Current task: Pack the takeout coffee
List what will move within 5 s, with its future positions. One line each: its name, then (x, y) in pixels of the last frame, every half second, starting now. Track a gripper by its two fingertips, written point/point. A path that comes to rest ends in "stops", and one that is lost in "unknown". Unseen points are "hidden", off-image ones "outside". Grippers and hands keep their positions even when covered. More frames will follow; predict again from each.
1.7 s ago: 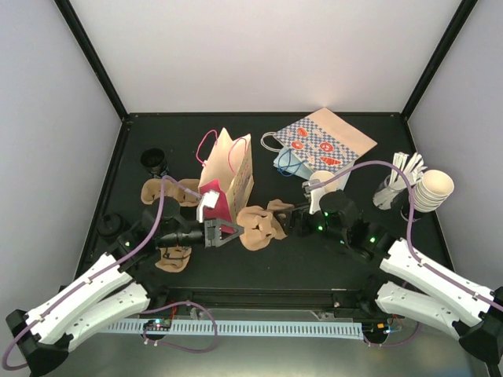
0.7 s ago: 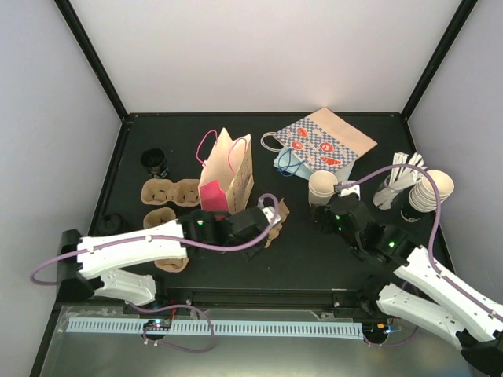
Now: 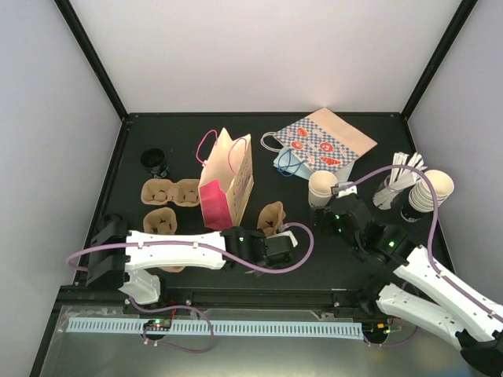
brown pulp cup carrier: (270, 225) (274, 235) (279, 245) (280, 248) (280, 248) (280, 248) (278, 244) (275, 220) (279, 206) (282, 197) (281, 193)
robot's left gripper: (260, 239)/(271, 258) (246, 217)/(264, 237) (202, 178)/(226, 188) (182, 173)/(207, 179) (172, 170)/(196, 175) (169, 170)/(193, 175) (166, 170)/(190, 175) (163, 169)/(189, 172) (176, 162)/(202, 165) (191, 165)/(212, 167) (200, 167)/(204, 168)
robot's right gripper: (311, 209)/(341, 208) (290, 221)/(317, 208) (276, 248)/(289, 220) (281, 256)/(287, 230) (282, 255)/(286, 233) (280, 249)/(282, 236) (277, 243)/(279, 234) (274, 222)/(279, 211) (280, 208)/(286, 197) (284, 198)/(291, 187) (283, 196)/(291, 184)

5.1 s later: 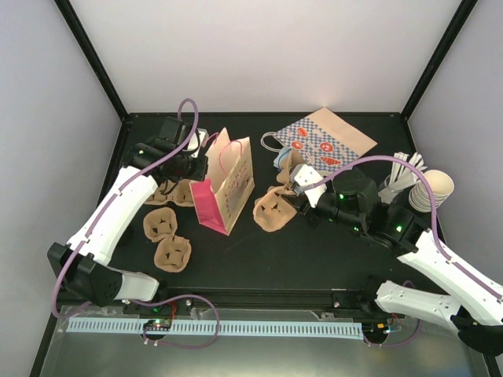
brown pulp cup carrier: (281, 192) (284, 178) (281, 168) (264, 183) (256, 187) (252, 194) (252, 204) (253, 209) (255, 206) (262, 200) (267, 196)
paper bag with pink sides and handles: (223, 183) (227, 184) (231, 185) (238, 185) (242, 186) (243, 190) (245, 197) (248, 204) (249, 203) (252, 203) (255, 204)
robot's left gripper: (201, 167)/(203, 168) (212, 164)/(212, 165) (216, 170)/(217, 171) (218, 173)/(219, 173) (219, 174)/(220, 174) (222, 176)/(222, 176) (222, 177)/(223, 177) (232, 184)/(233, 184) (234, 187)/(235, 187) stops
robot's right gripper: (283, 196)/(291, 184) (289, 177)/(298, 169) (291, 169)/(299, 162) (269, 184)/(274, 176) (260, 185)/(264, 179) (257, 191)/(259, 185) (259, 204)/(262, 200) (259, 208)/(263, 205) (264, 203)/(269, 200) (273, 195)/(277, 194) (278, 191)/(282, 190)

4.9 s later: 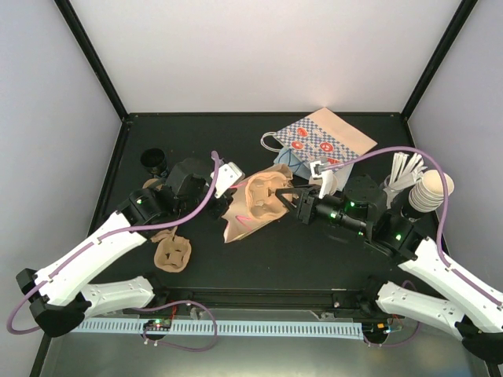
brown pulp cup carrier: (267, 196) (265, 202) (262, 209) (259, 215) (256, 208) (253, 197) (253, 196) stops
paper bag with pink sides and handles: (255, 203) (254, 204) (253, 205) (252, 206) (250, 197) (249, 193) stops
robot's left gripper: (234, 189)/(234, 189) (235, 190)/(235, 190) (235, 186)/(236, 186) (238, 185)/(240, 187) (227, 181)/(243, 194) (213, 189)/(229, 202) (221, 200)/(233, 210) (218, 206)/(227, 221) (230, 210)/(234, 230) (241, 208)/(243, 225) (249, 221)/(249, 221)
robot's right gripper: (277, 192)/(282, 190) (274, 196)/(279, 194) (264, 209)/(268, 206) (268, 214)/(273, 211) (267, 203)/(272, 201) (266, 192)/(271, 191) (265, 191)/(269, 190) (265, 188)/(270, 187) stops

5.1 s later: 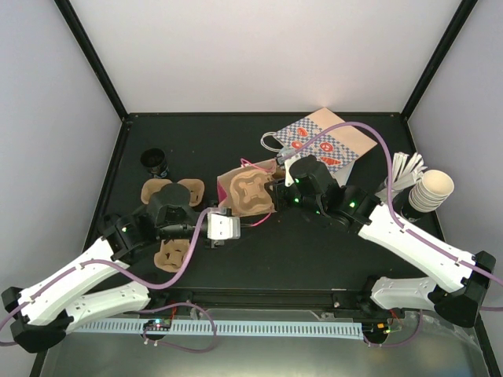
brown pulp cup carrier: (253, 192) (254, 193) (256, 197) (260, 202) (262, 205) (262, 207) (265, 213) stops
paper bag with pink sides and handles: (249, 190) (254, 196) (258, 199) (259, 203) (259, 207) (259, 209) stops
robot's left gripper: (251, 225)/(251, 225) (258, 234)/(258, 235) (268, 235)/(268, 237) (254, 189)/(266, 229) (198, 152)/(228, 176) (201, 162)/(228, 176) (219, 169)/(238, 185) (239, 180)/(252, 197) (246, 180)/(257, 189) (236, 173)/(246, 175) (245, 179)/(253, 182)
robot's right gripper: (266, 186)/(271, 184) (266, 187)/(271, 186) (268, 191)/(273, 189) (270, 197)/(275, 195) (271, 200)/(276, 198) (271, 202)/(276, 200) (273, 207)/(278, 204) stops

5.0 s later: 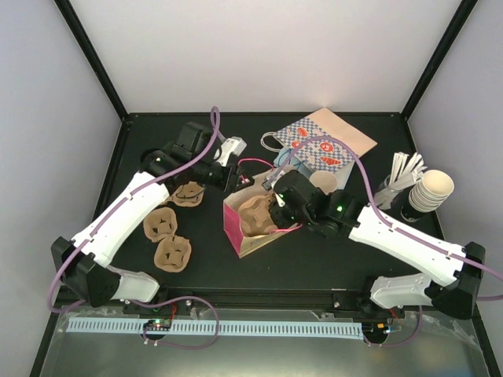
brown pulp cup carrier: (263, 213) (260, 213) (258, 214) (258, 216) (259, 216) (259, 216) (260, 217) (263, 221) stops
robot's left gripper: (245, 179)/(253, 182) (249, 183)/(249, 183) (252, 184)/(252, 184) (248, 180)/(249, 180) (253, 181)/(254, 182) (256, 185)/(256, 185) (256, 187)/(257, 187) (250, 182)/(266, 193) (217, 160)/(236, 163) (227, 177)/(236, 176) (234, 187)/(240, 186)
robot's right gripper: (271, 207)/(275, 204) (265, 207)/(269, 203) (265, 205)/(270, 201) (265, 209)/(269, 207) (268, 213)/(272, 211) (266, 211)/(270, 209) (264, 211)/(268, 209) (267, 216)/(271, 214) (266, 217)/(269, 215) stops

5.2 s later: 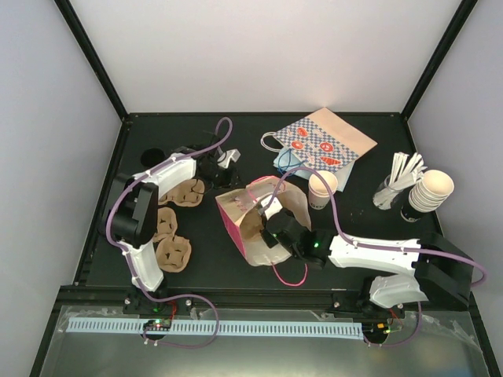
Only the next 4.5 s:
brown pulp cup carrier: (263, 224) (263, 224) (264, 223) (267, 225) (269, 228) (269, 229) (271, 230) (273, 232) stops
paper bag with pink sides and handles: (263, 221) (263, 224) (263, 225) (266, 226) (268, 227) (271, 228) (273, 229) (276, 230) (277, 231) (276, 235)
robot's left gripper: (240, 188)/(245, 187) (245, 191)/(249, 191) (246, 194)/(250, 194) (246, 197)/(250, 197) (246, 200)/(251, 200) (245, 202)/(249, 202) stops
robot's right gripper: (262, 217)/(266, 215) (261, 218)/(265, 216) (260, 216)/(264, 214) (262, 217)/(266, 215) (266, 220)/(270, 218) (262, 221)/(273, 216) (261, 229)/(279, 218) (262, 238)/(282, 218) (265, 235)/(285, 217) (270, 247)/(275, 231)

